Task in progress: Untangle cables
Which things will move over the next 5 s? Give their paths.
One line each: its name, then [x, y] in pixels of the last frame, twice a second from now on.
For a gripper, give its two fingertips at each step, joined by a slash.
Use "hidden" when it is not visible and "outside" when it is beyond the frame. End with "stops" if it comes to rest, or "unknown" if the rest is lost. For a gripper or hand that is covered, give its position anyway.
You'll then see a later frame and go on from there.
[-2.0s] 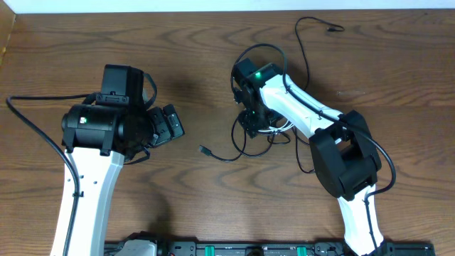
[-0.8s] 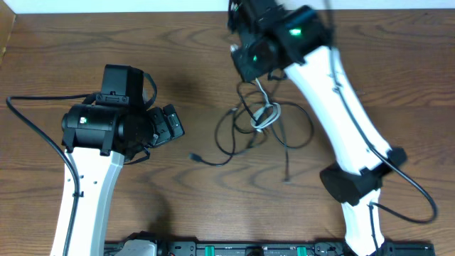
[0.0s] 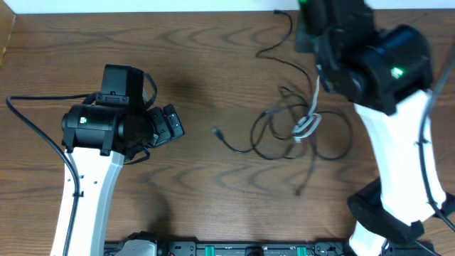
white cable: [310, 112] [299, 111] [298, 119] [298, 129] [299, 133] [297, 134] [299, 112] [291, 95] [279, 92] [282, 82] [280, 86]
long black cable: [302, 102] [304, 103] [305, 104] [305, 105] [306, 105] [306, 105] [302, 87] [282, 88] [259, 87] [255, 97] [259, 104]
black USB cable: [267, 132] [273, 134] [275, 134] [275, 134] [275, 134] [275, 135] [280, 122] [300, 111] [296, 95] [289, 96] [290, 106]
robot's right gripper: [322, 16]/[322, 16] [252, 62]/[252, 62] [248, 87]/[285, 72] [308, 91]/[344, 92] [303, 122]/[326, 123] [313, 126]/[313, 126] [306, 84]/[306, 84] [293, 50]/[293, 50] [251, 48]/[251, 48] [253, 59]/[253, 59] [251, 61]/[251, 61]

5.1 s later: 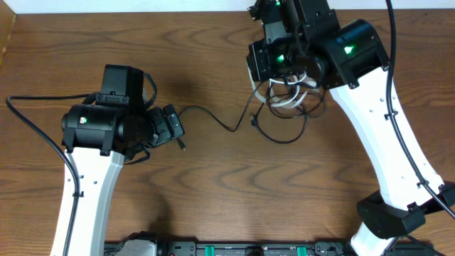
white cable: [280, 87] [255, 84] [250, 58] [225, 121] [222, 138] [218, 136] stops
black USB cable: [290, 108] [287, 109] [286, 108] [274, 111] stops
robot's left gripper: [140, 146]/[176, 127] [140, 146]/[176, 127] [140, 146]/[176, 127] [140, 146]/[176, 127] [140, 146]/[176, 127] [140, 146]/[176, 127] [140, 145]/[176, 126] [145, 129]/[181, 115] [177, 135]/[207, 136] [192, 135]/[209, 137] [200, 134]/[201, 133]
robot's right gripper: [252, 59]/[252, 59] [226, 35]/[226, 35] [257, 23]/[257, 23] [220, 95]/[220, 95] [214, 112]/[231, 106] [221, 114]/[257, 101] [273, 93]/[313, 89] stops

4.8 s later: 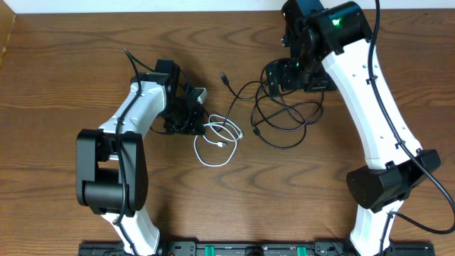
white cable: [218, 137] [218, 137] [218, 137] [218, 137] [218, 137] [218, 137] [219, 138] [213, 134] [207, 124] [205, 115] [193, 120]
robot's left gripper: [201, 133]/[202, 133] [191, 117]/[210, 118] [180, 125]/[209, 116] [188, 137]/[201, 114] [196, 144]/[200, 121] [198, 138]/[200, 118] [203, 139]/[204, 124] [203, 133]/[204, 132] [198, 102]/[199, 101] [187, 81]/[187, 80] [184, 79]/[185, 79]

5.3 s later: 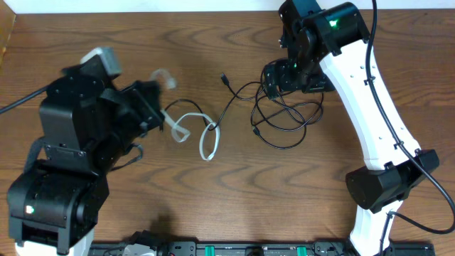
white cable: [187, 122] [175, 137] [177, 141] [189, 132] [191, 130] [191, 130] [191, 130] [194, 131] [197, 132] [198, 132] [189, 120]
robot's left gripper: [149, 89]/[150, 88] [87, 121]/[88, 120] [81, 128]/[85, 123] [102, 133]/[119, 115] [150, 127]/[171, 116] [169, 126]/[187, 116] [171, 124]/[189, 120] [175, 126]/[189, 125] [185, 123]/[191, 123] [184, 129]/[185, 129] [169, 95]/[170, 95]

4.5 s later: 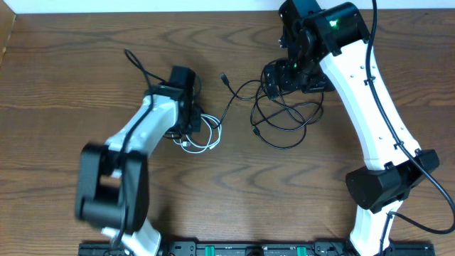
white cable: [198, 132] [189, 119] [187, 117] [187, 117] [187, 117] [187, 116] [184, 113] [179, 94] [185, 102] [188, 117] [184, 121]
robot's left gripper: [184, 127]/[185, 127] [167, 93]/[169, 93] [157, 103]/[179, 101] [156, 118]/[177, 112] [159, 121]/[178, 116] [160, 124]/[174, 119] [167, 125]/[168, 125] [160, 94]/[162, 94] [167, 85]/[171, 84] [170, 91]/[180, 87] [170, 128]/[185, 123]

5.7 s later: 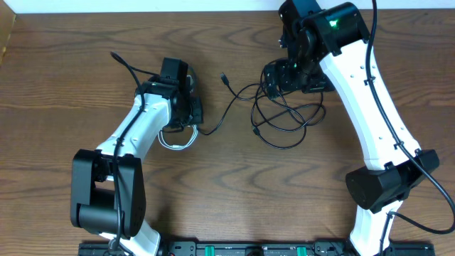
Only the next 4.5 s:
white cable: [178, 128] [178, 122] [164, 71] [146, 95] [149, 119] [151, 137] [148, 131] [142, 126] [135, 123] [128, 119]
long black cable: [257, 107] [257, 107] [256, 91] [253, 109] stops
robot's left gripper: [187, 120]/[198, 117] [188, 96]/[189, 96] [155, 56]/[157, 56] [110, 65]/[112, 65] [62, 93]/[64, 92] [96, 99]/[98, 99] [110, 107]/[112, 107] [122, 85]/[124, 84] [100, 84]/[101, 83] [78, 88]/[79, 87]
robot's right gripper: [270, 94]/[310, 90] [270, 94]/[310, 90] [270, 94]/[310, 90] [270, 94]/[310, 90] [270, 94]/[310, 90] [270, 94]/[310, 90] [266, 96]/[304, 92] [188, 144]/[217, 118] [179, 127]/[214, 106] [185, 134]/[203, 122]

